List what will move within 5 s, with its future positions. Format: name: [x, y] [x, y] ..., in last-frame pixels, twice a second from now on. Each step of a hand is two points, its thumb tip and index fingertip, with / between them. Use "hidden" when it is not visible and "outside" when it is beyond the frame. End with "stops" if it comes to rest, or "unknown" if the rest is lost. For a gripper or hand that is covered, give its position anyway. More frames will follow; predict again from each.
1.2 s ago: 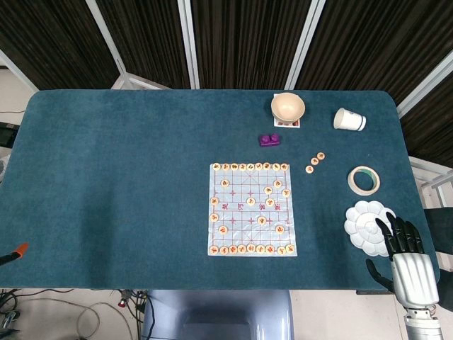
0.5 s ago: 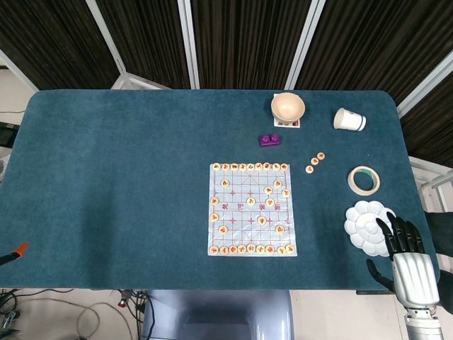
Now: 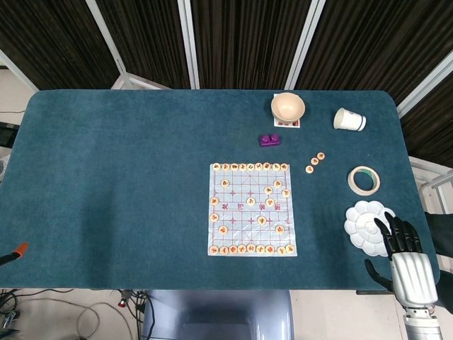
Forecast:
right robot hand: [367, 261]/[375, 219] [358, 256]/[363, 215] [329, 231]/[327, 191] [296, 218]/[291, 186] [278, 212]/[275, 187] [272, 208]/[269, 187] [270, 210]/[268, 193] [270, 210]/[269, 195] [272, 210]/[271, 197] stops

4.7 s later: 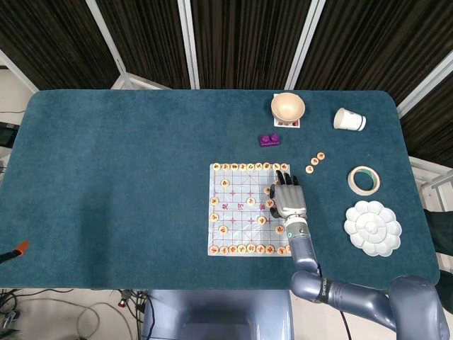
round wooden Chinese chess piece: [270, 203] [269, 204] [268, 201] [269, 193] [270, 187] stops
right robot hand: [272, 209]/[271, 198] [270, 209]/[270, 199] [270, 207]/[270, 197] [271, 199]/[271, 188] [271, 193]/[272, 183] [271, 193]/[271, 183] [271, 194]/[272, 184] [271, 195]/[271, 185] [270, 195]/[270, 185] [269, 195]/[268, 180] [268, 193]/[268, 166]

